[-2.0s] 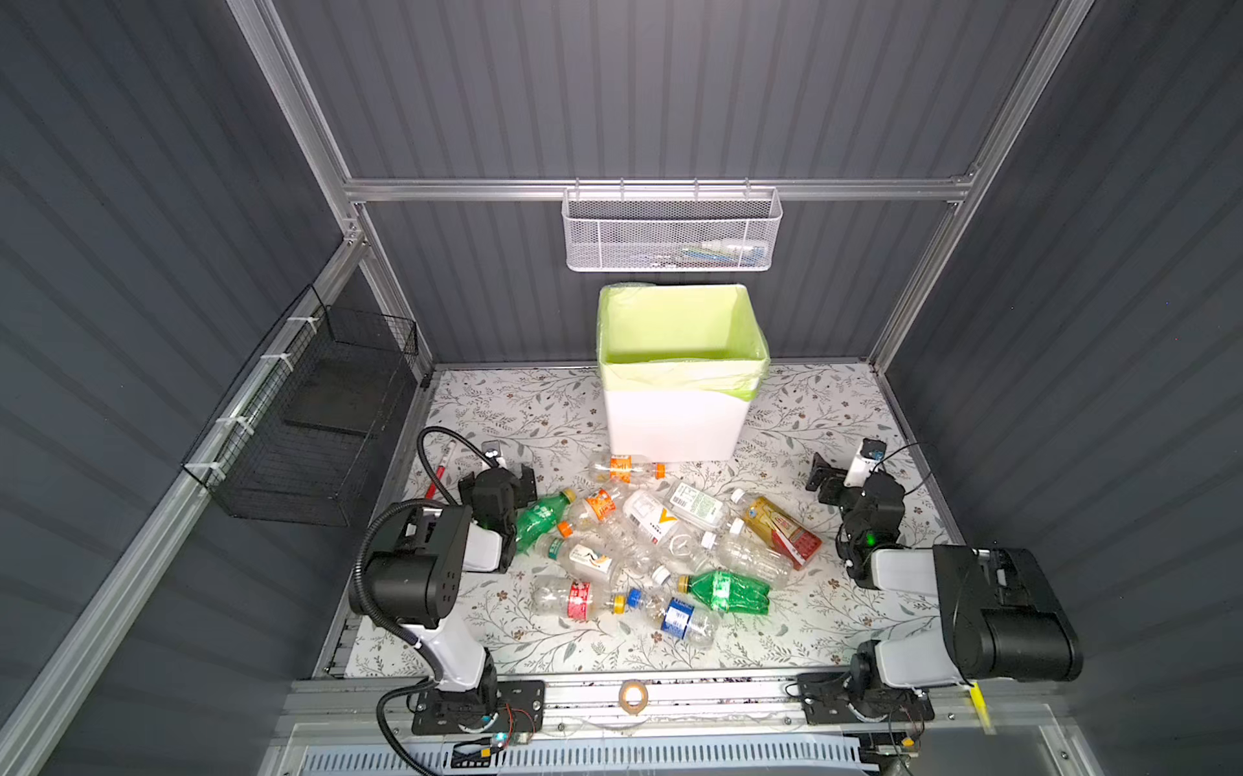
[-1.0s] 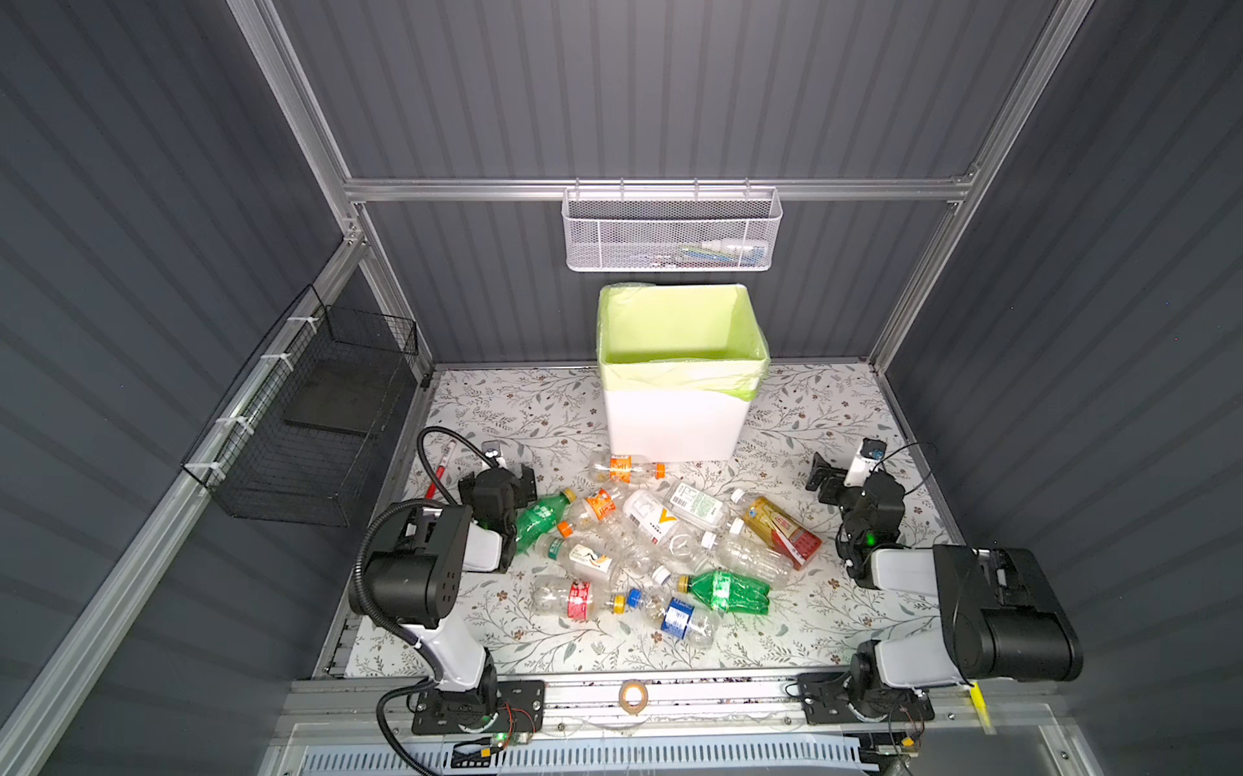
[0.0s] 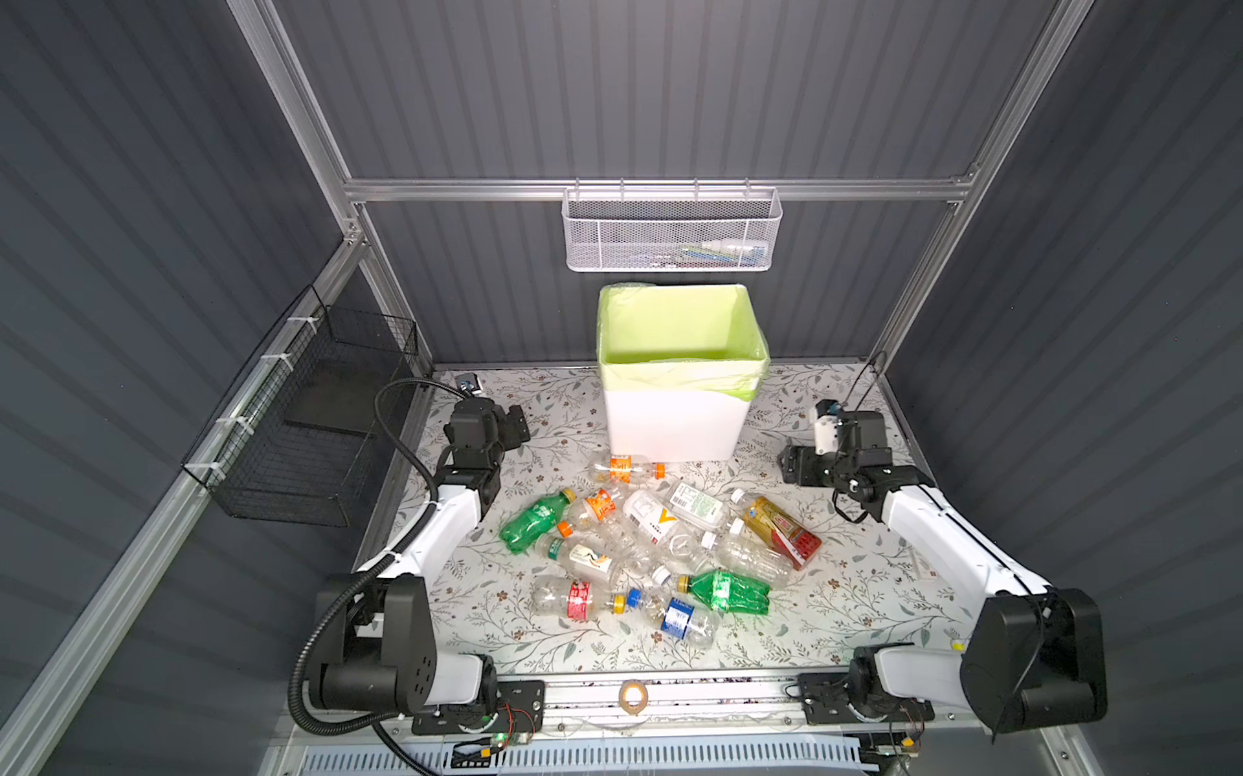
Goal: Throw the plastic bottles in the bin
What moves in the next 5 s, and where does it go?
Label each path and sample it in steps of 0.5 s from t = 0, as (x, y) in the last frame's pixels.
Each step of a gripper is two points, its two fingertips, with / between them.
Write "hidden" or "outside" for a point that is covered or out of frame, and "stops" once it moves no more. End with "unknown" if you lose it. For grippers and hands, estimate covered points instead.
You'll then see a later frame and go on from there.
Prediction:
red and yellow tea bottle: (779, 528) (779, 528) (781, 527) (794, 523) (804, 473) (719, 285) hidden hidden hidden hidden hidden
left gripper: (519, 405)/(526, 433) (538, 431)/(546, 460) (543, 431)/(549, 460) (548, 433)/(554, 462) (557, 440)/(564, 470) (555, 468)/(565, 501) (564, 500)/(566, 537) (591, 515)/(576, 552) (583, 589)/(573, 622) (573, 596)/(571, 633) (575, 599)/(573, 635)
right gripper: (787, 444)/(783, 479) (765, 491)/(763, 526) (763, 496)/(768, 530) (781, 495)/(784, 528) (817, 441)/(814, 474) (794, 242)/(816, 281) (819, 349)/(840, 385) (797, 400)/(820, 427) (790, 413)/(812, 438) stops

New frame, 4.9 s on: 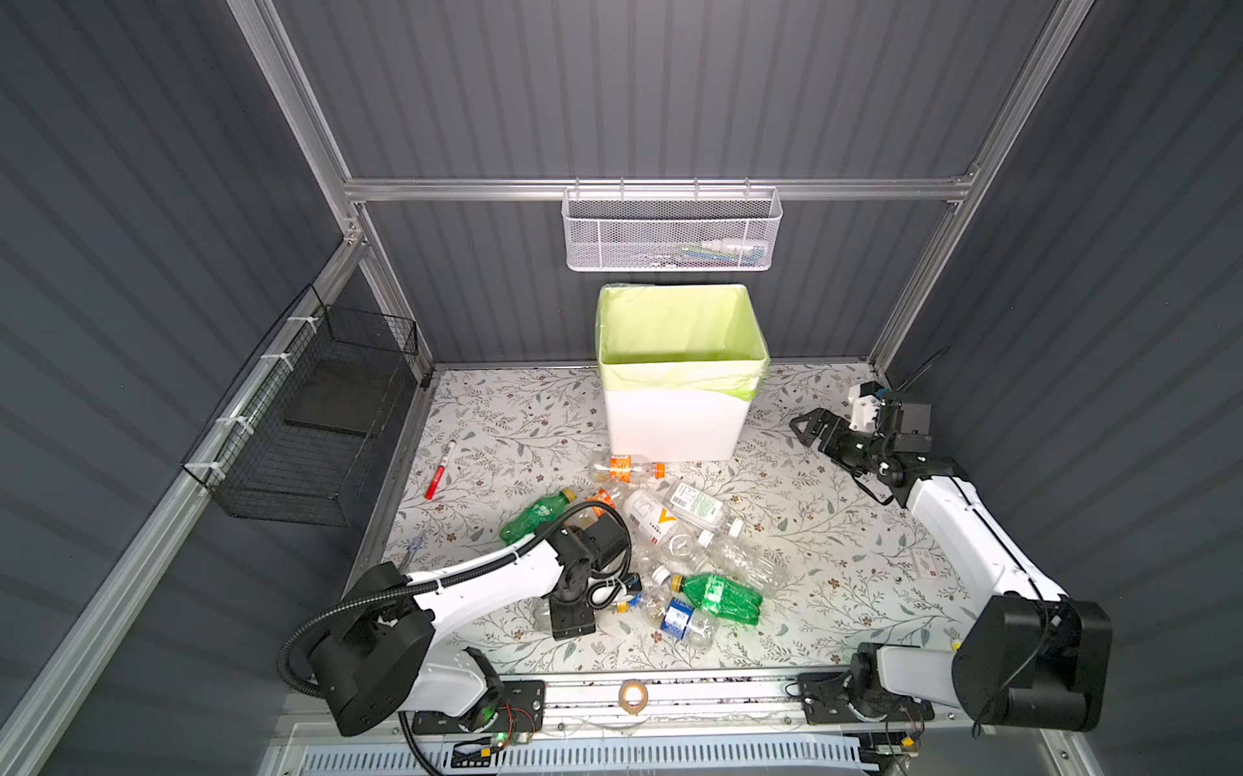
clear bottle with red label: (577, 611) (582, 599) (602, 544) (600, 522) (688, 307) hidden hidden hidden hidden hidden hidden
clear bottle with blue label: (674, 617) (672, 619) (672, 619) (672, 619) (672, 619) (672, 619) (672, 619) (672, 619) (672, 620) (685, 572) (800, 533)
left gripper: (575, 599)/(573, 636) (580, 590)/(578, 624) (616, 533)/(593, 568) (620, 522)/(604, 565) (687, 213)/(681, 281) (564, 323)/(566, 361) (551, 415)/(557, 450) (550, 420)/(556, 455) (550, 423)/(555, 458) (553, 425)/(559, 460) (559, 430)/(563, 465)
right gripper: (789, 421)/(810, 446) (790, 422)/(812, 449) (790, 431)/(812, 456) (787, 440)/(812, 464) (783, 442)/(808, 465) (759, 465)/(780, 487) (691, 569)/(717, 597) (659, 613)/(689, 643) (652, 620)/(683, 651) (679, 582)/(704, 611) (796, 522)/(794, 553)

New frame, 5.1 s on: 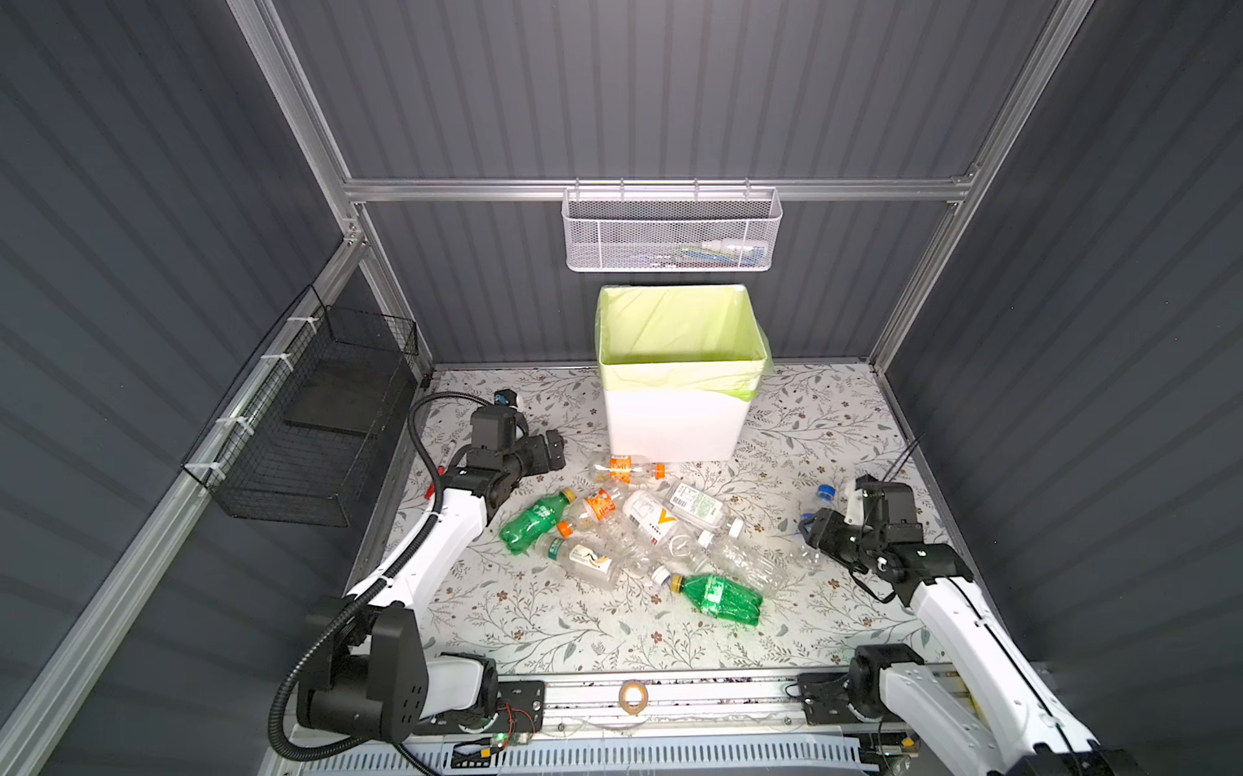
clear bottle with blue label: (818, 528) (800, 389) (691, 330) hidden hidden hidden hidden hidden hidden hidden hidden
green soda bottle: (536, 520) (536, 520) (536, 520) (536, 520) (536, 520) (542, 476) (572, 265) (703, 318) hidden hidden hidden
left gripper: (559, 431)/(563, 466) (559, 450)/(563, 485) (560, 460)/(562, 495) (561, 481)/(554, 516) (562, 504)/(544, 535) (562, 469)/(544, 502) (593, 273)/(573, 333) (610, 239)/(596, 289) (565, 340)/(563, 377) (556, 421)/(556, 456) (558, 417)/(557, 452)
right gripper: (814, 514)/(808, 545) (817, 385)/(827, 420) (801, 328)/(834, 381) (816, 386)/(847, 435) (805, 401)/(836, 446) (802, 408)/(833, 453) (799, 413)/(830, 461) (795, 420)/(826, 466) (767, 448)/(792, 480) (734, 495)/(728, 526) (731, 528)/(732, 563)

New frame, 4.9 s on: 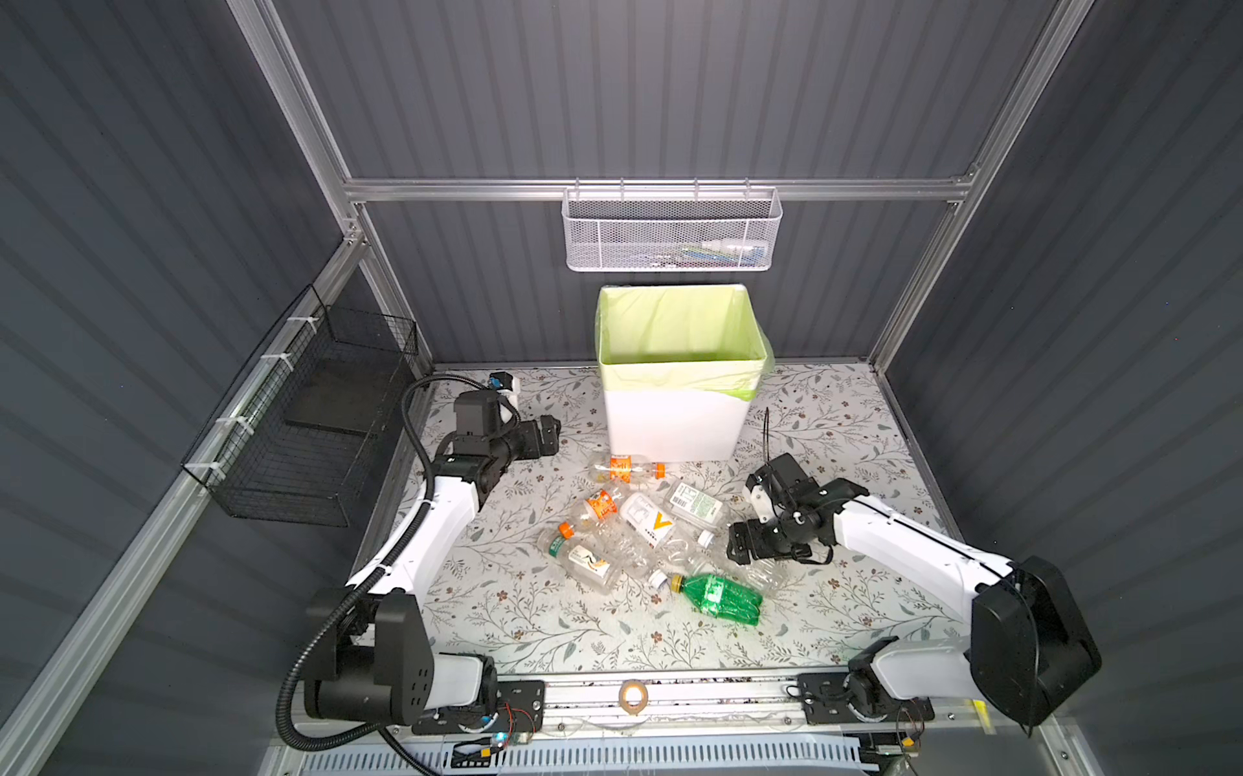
clear ribbed bottle: (746, 563) (746, 566) (754, 565) (801, 549) (793, 328) (682, 343) hidden hidden hidden hidden hidden
clear bottle with green cap: (587, 563) (587, 563) (587, 563) (587, 563) (587, 563) (587, 563) (587, 563) (582, 567) (575, 573) (565, 559) (597, 264)
left gripper: (557, 417)/(557, 452) (559, 419)/(557, 454) (559, 419)/(559, 454) (562, 425)/(561, 460) (568, 452)/(566, 485) (564, 483)/(569, 516) (574, 504)/(580, 535) (583, 528)/(568, 566) (584, 546)/(550, 588) (578, 534)/(538, 569) (595, 200)/(592, 274)
right gripper: (732, 526)/(732, 561) (727, 539)/(732, 573) (734, 540)/(739, 574) (794, 527)/(787, 557) (781, 316)/(800, 351) (782, 319)/(812, 359) (783, 375)/(814, 408) (786, 397)/(819, 430) (789, 400)/(823, 438) (789, 403)/(823, 442) (785, 409)/(818, 449)

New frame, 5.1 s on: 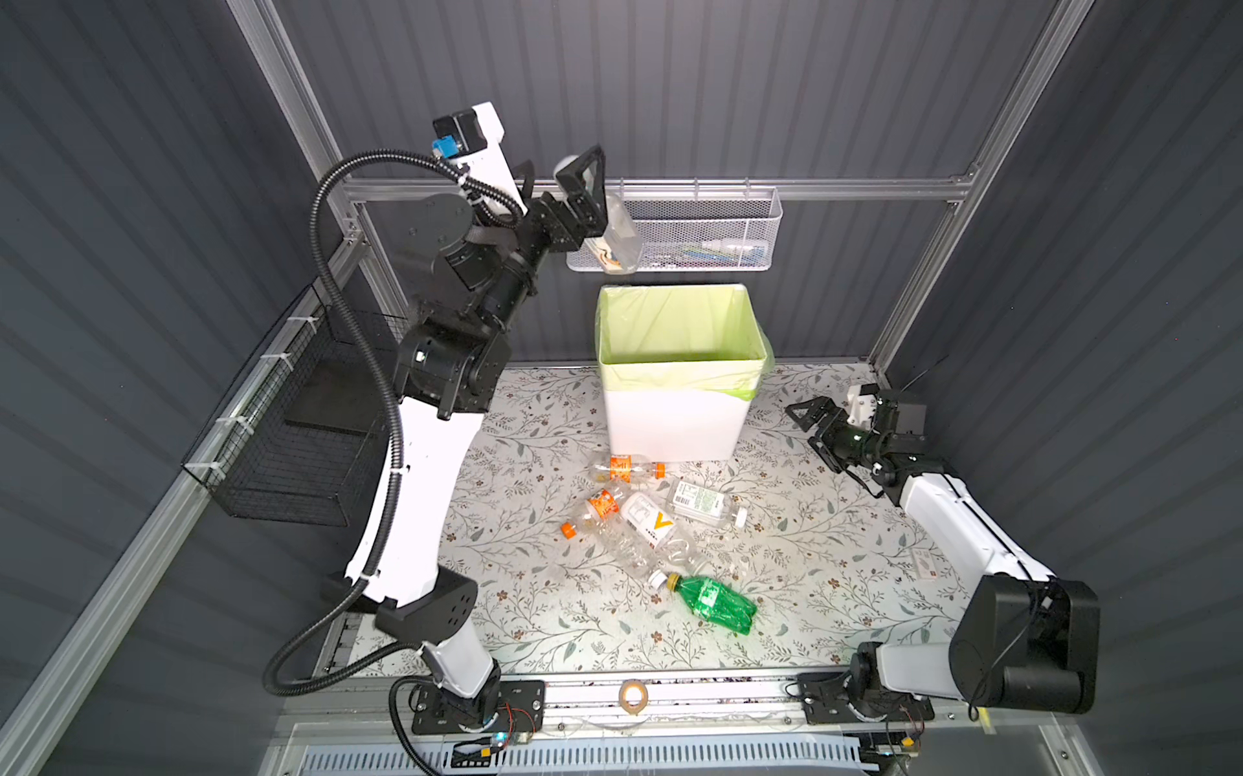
bottle with white and yellow label: (653, 522) (653, 522) (653, 522) (653, 522) (658, 521) (717, 515) (770, 450) hidden hidden hidden hidden
clear bottle with white cap: (627, 551) (627, 551) (627, 551) (626, 553) (611, 561) (600, 570) stops
left gripper: (598, 149)/(600, 229) (571, 297)/(573, 336) (546, 440)/(554, 472) (549, 440)/(557, 473) (551, 440)/(559, 473) (553, 455)/(559, 487) (555, 463)/(559, 494) (550, 484)/(555, 515) (572, 508)/(579, 540) (592, 523)/(596, 554) (602, 541)/(576, 576)
right gripper: (785, 409)/(818, 450) (759, 425)/(790, 450) (694, 505)/(708, 536) (653, 524)/(670, 553) (649, 526)/(667, 555) (704, 515)/(718, 548) (754, 453)/(764, 490) (792, 367)/(787, 401) (791, 395)/(787, 426) (788, 430)/(786, 461) (790, 436)/(789, 468)

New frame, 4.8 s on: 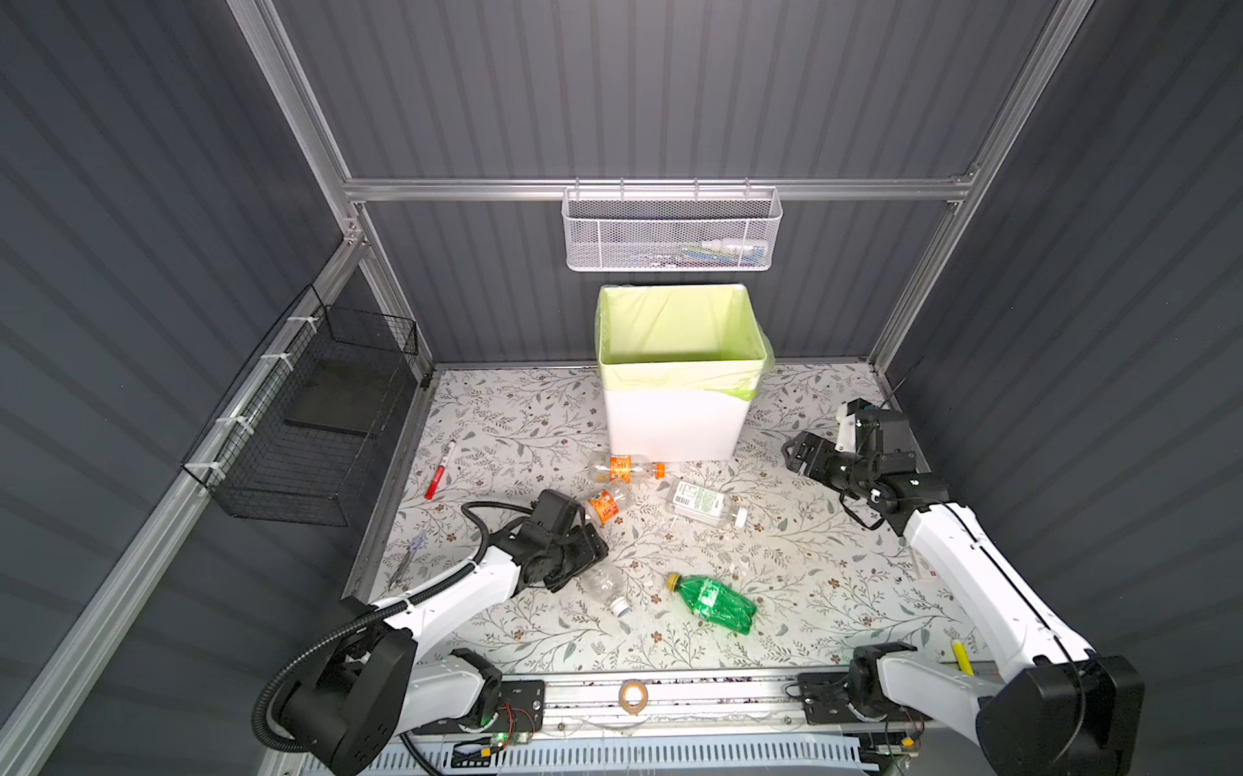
clear bottle with white cap: (598, 572) (593, 574) (662, 439) (713, 356) stops
bottle with pale green label: (703, 504) (703, 504) (703, 504) (703, 504) (703, 504) (703, 504) (704, 504) (723, 508) (753, 514) (786, 438) (737, 352)
left gripper: (602, 537)/(579, 574) (602, 546)/(572, 580) (593, 337)/(583, 387) (578, 282)/(580, 332) (569, 416)/(569, 453) (571, 452)/(571, 488) (571, 454)/(571, 489) (572, 454)/(572, 489) (575, 454)/(575, 489) (583, 461)/(581, 495) (589, 465)/(587, 501)
right gripper: (790, 436)/(789, 468) (790, 436)/(789, 468) (786, 440)/(789, 470) (767, 452)/(769, 482) (721, 477)/(728, 507) (693, 489)/(710, 517) (685, 497)/(703, 524) (703, 501)/(715, 530) (738, 499)/(742, 532) (776, 418)/(772, 451) (783, 326)/(794, 359)

